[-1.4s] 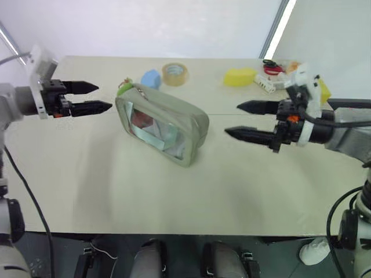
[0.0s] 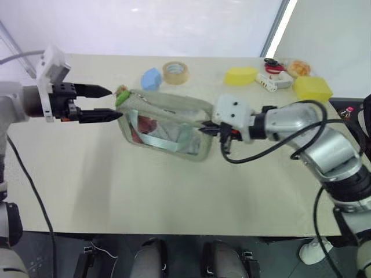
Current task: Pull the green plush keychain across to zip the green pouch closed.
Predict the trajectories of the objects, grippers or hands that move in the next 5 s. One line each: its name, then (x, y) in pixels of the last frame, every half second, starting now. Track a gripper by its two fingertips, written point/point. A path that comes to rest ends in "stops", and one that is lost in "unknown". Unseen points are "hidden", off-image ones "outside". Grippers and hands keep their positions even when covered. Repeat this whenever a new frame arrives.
green zip pouch: (166, 124) (173, 123) (178, 124) stops
green plush keychain: (122, 96) (126, 100) (128, 104) (129, 104) (130, 104) (132, 97) (163, 97) (173, 97) stops
left gripper: (112, 93)/(123, 114) (115, 95)/(126, 116) (118, 95)/(129, 116) (102, 94)/(115, 112) (119, 92)/(133, 107) (129, 93)/(130, 96) (161, 93)/(162, 96) (142, 75)/(151, 96) (136, 100)/(145, 119) (138, 115)/(142, 120) (139, 116)/(141, 118)
right gripper: (201, 123)/(198, 129) (210, 116)/(207, 127) (215, 113)/(210, 130) (225, 109)/(219, 127) (217, 119)/(213, 124) (217, 119)/(213, 123) (215, 118)/(211, 123) (216, 118)/(211, 122) (215, 118)/(211, 122) (224, 112)/(219, 127) (190, 95)/(182, 112)

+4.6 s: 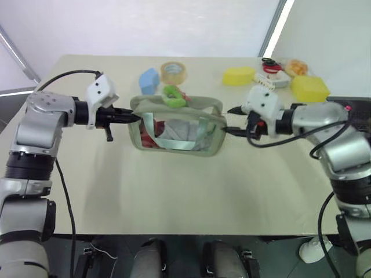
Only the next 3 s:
green plush keychain: (174, 97) (175, 95) (204, 86) (234, 77) (236, 114) (233, 141) (234, 132)
left gripper: (139, 116)/(141, 119) (139, 116)/(141, 118) (140, 116)/(142, 118) (141, 115)/(143, 118) (142, 116)/(144, 118) (142, 119)/(144, 121) (128, 102)/(136, 118)
right gripper: (227, 111)/(221, 129) (180, 90)/(173, 108) (209, 83)/(204, 94) (238, 75)/(234, 79) (236, 113)/(233, 116) (230, 141)/(227, 144) (254, 118)/(239, 134)

